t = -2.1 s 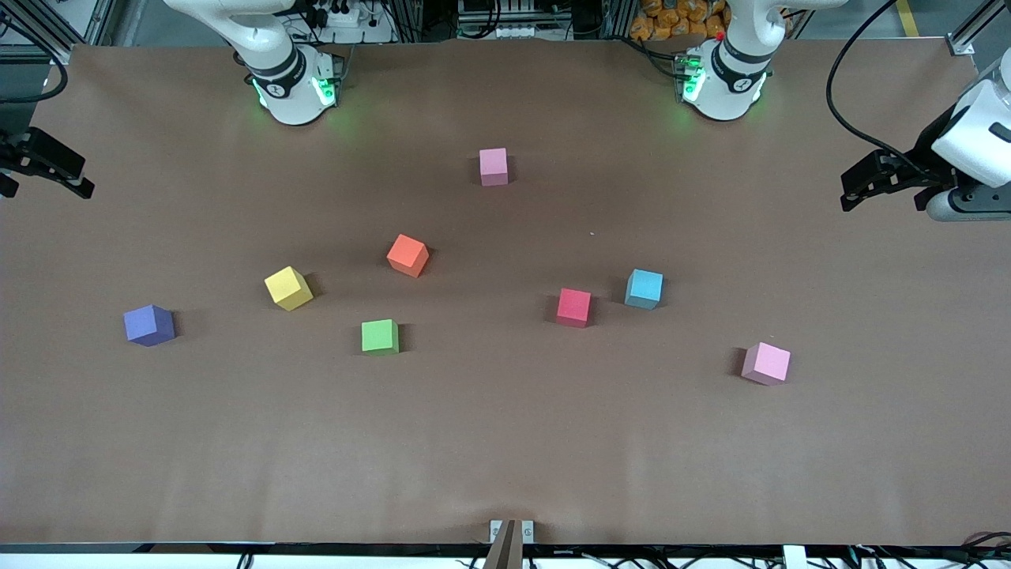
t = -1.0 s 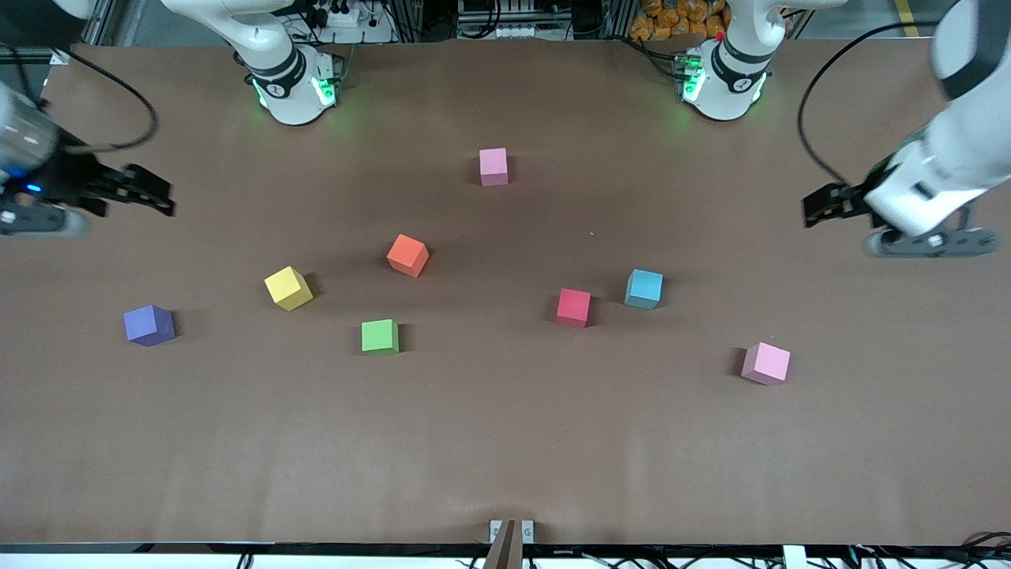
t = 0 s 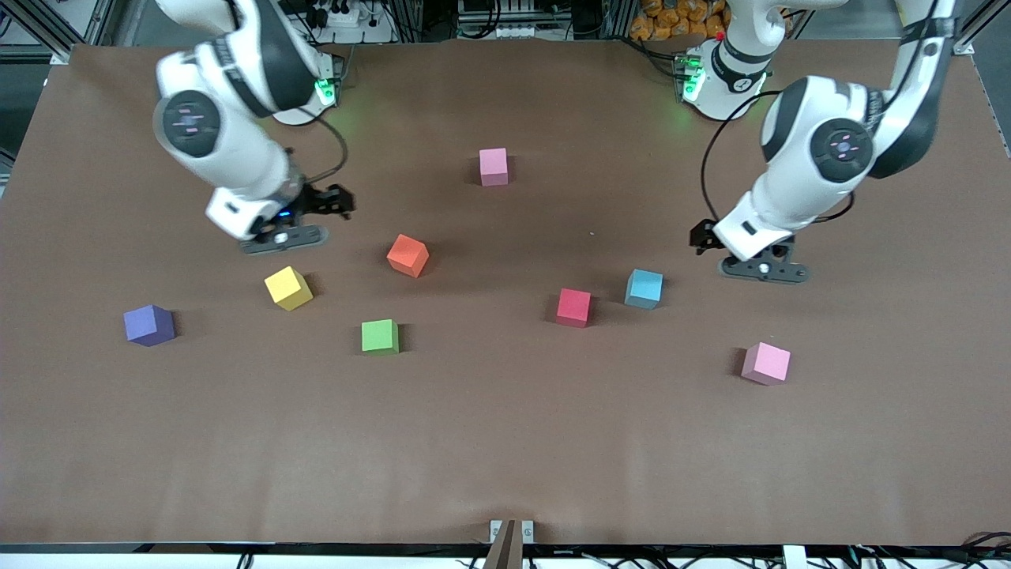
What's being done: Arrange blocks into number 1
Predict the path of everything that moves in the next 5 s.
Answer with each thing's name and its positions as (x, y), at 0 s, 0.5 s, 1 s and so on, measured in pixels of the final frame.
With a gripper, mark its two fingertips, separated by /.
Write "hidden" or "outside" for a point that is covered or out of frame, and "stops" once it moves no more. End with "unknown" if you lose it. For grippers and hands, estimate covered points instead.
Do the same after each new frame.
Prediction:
robot's left gripper: (701, 252)/(751, 257) (656, 261)/(701, 266) (632, 268)/(675, 273) (630, 272)/(671, 278) (626, 279)/(666, 284) (625, 287)/(665, 293) (630, 297)/(657, 300) (632, 302)/(658, 303) (633, 294)/(659, 293) (589, 271)/(615, 269) (523, 240)/(548, 236)
robot's right gripper: (294, 224)/(342, 215) (378, 200)/(422, 191) (440, 186)/(480, 179) (464, 173)/(503, 168) (471, 170)/(509, 165) (479, 169)/(509, 166) (482, 176)/(504, 174) (482, 177)/(503, 179) (471, 179)/(509, 182) (426, 196)/(468, 202) (375, 239)/(414, 252)

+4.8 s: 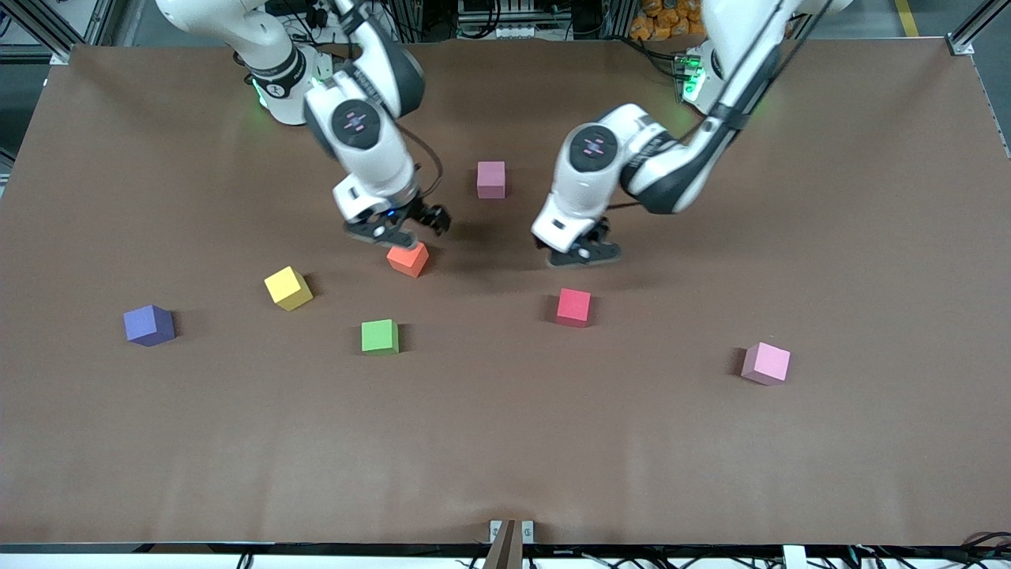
orange cube: (408, 256) (408, 256) (408, 256) (408, 256) (406, 256) (404, 256) (393, 258) (387, 259) (381, 256) (379, 256) (392, 251)
robot's left gripper: (551, 251)/(576, 247) (498, 233)/(522, 230) (489, 224)/(512, 223) (487, 218)/(509, 218) (485, 214)/(508, 215) (482, 211)/(504, 211) (480, 211)/(503, 211) (476, 213)/(499, 213) (475, 212)/(498, 212) (468, 210)/(505, 208) (468, 221)/(510, 214)
robot's right gripper: (395, 222)/(436, 232) (361, 252)/(398, 268) (368, 255)/(404, 272) (381, 251)/(417, 265) (385, 246)/(420, 260) (389, 248)/(414, 257) (379, 252)/(404, 260) (373, 250)/(399, 258) stops

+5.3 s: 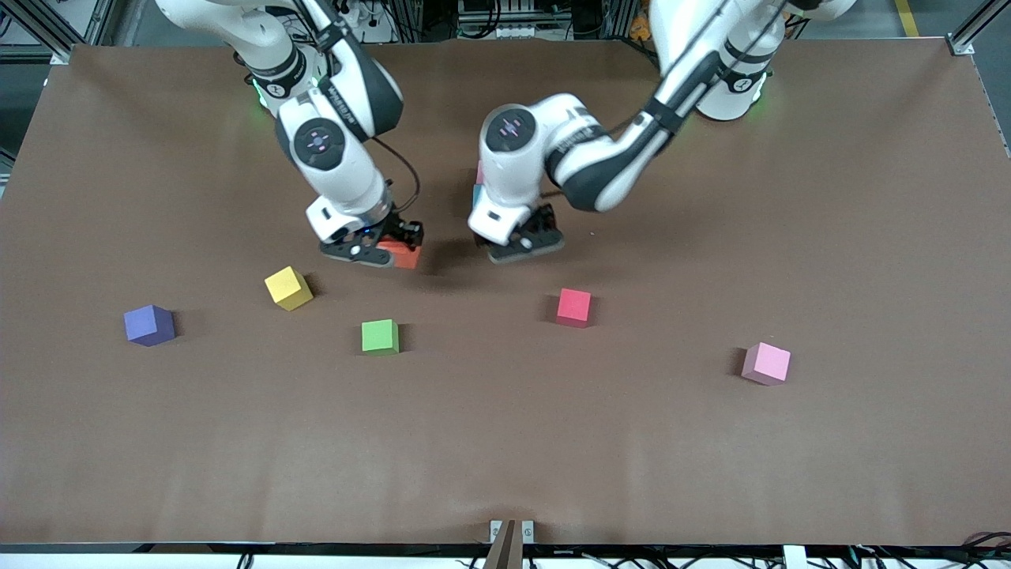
orange cube: (400, 248) (451, 236) (479, 233) (487, 229) stops
red cube: (573, 308) (573, 308) (573, 308) (573, 308) (573, 308) (574, 309) (577, 310) (575, 302) (549, 261) (508, 171) (498, 131)
robot's left gripper: (494, 250)/(536, 239) (529, 276)/(572, 267) (542, 281)/(585, 282) (553, 294)/(595, 298) (553, 295)/(595, 302) (547, 299)/(588, 306) (552, 309)/(589, 315) (557, 311)/(583, 312) (527, 267)/(554, 263) (492, 177)/(517, 172) (479, 113)/(504, 109)
robot's right gripper: (385, 241)/(413, 246) (435, 232)/(464, 230) (463, 231)/(491, 230) (470, 224)/(497, 223) (471, 220)/(499, 220) (460, 223)/(500, 224) (398, 265)/(440, 267) (343, 317)/(387, 314) (342, 343)/(385, 340) (350, 340)/(393, 336) (355, 339)/(395, 335)

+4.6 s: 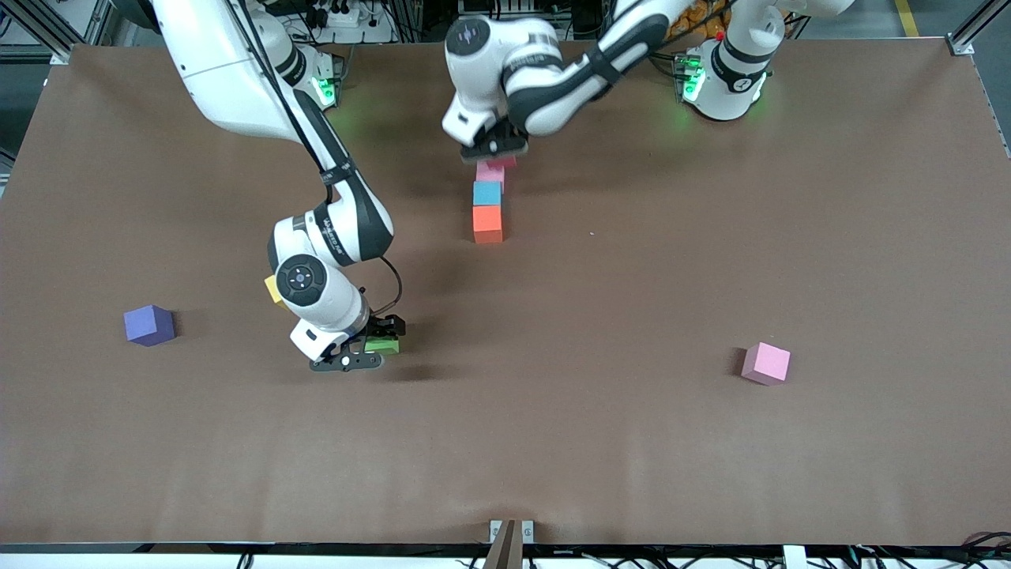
red cube: (501, 149) (497, 126) (495, 109) (496, 134) (491, 139) (491, 143) (491, 148) stops
green cube: (379, 337) (373, 338) (367, 339) (360, 335) (362, 330) (362, 329) (362, 329) (368, 326) (384, 319) (409, 306) (443, 286)
robot's left gripper: (486, 157)/(512, 153) (478, 109)/(503, 106) (480, 111)/(504, 108) (483, 140)/(506, 137) (478, 149)/(502, 147) (478, 153)/(502, 152) (478, 157)/(502, 156) (475, 165)/(512, 162) (474, 168)/(513, 160) (498, 220)/(541, 209) (558, 283)/(603, 270)
robot's right gripper: (351, 339)/(393, 336) (352, 340)/(391, 337) (354, 342)/(380, 341) (346, 336)/(372, 336) (348, 329)/(375, 330) (349, 329)/(376, 330) (349, 330)/(376, 331) (350, 329)/(377, 330) (371, 320)/(398, 321) (394, 305)/(421, 306) (430, 286)/(457, 284)

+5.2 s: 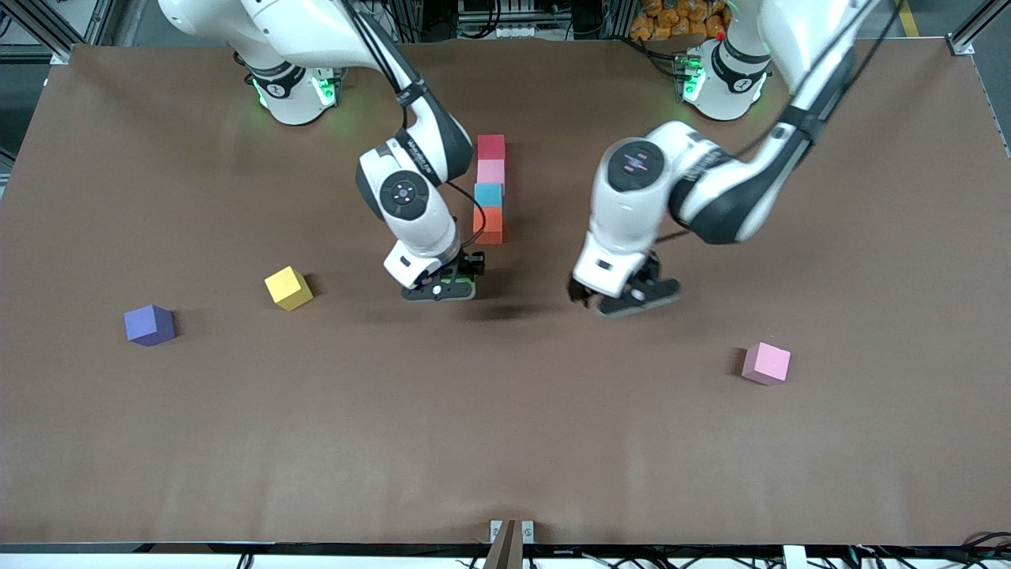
green cube: (458, 277) (474, 264) (490, 251) stops
robot's left gripper: (588, 305)/(634, 292) (664, 334)/(713, 320) (707, 327)/(760, 319) (744, 294)/(800, 291) (803, 255)/(864, 251) (839, 234)/(903, 231) (849, 224)/(914, 221) (852, 219)/(917, 218) (858, 218)/(926, 218) stops
robot's right gripper: (445, 279)/(471, 277) (468, 268)/(493, 266) (477, 253)/(502, 251) (477, 250)/(503, 248) (468, 250)/(508, 248) (430, 259)/(473, 252) (348, 277)/(398, 264) (207, 287)/(270, 284) (80, 247)/(144, 252) (66, 217)/(130, 220) (60, 210)/(125, 215)

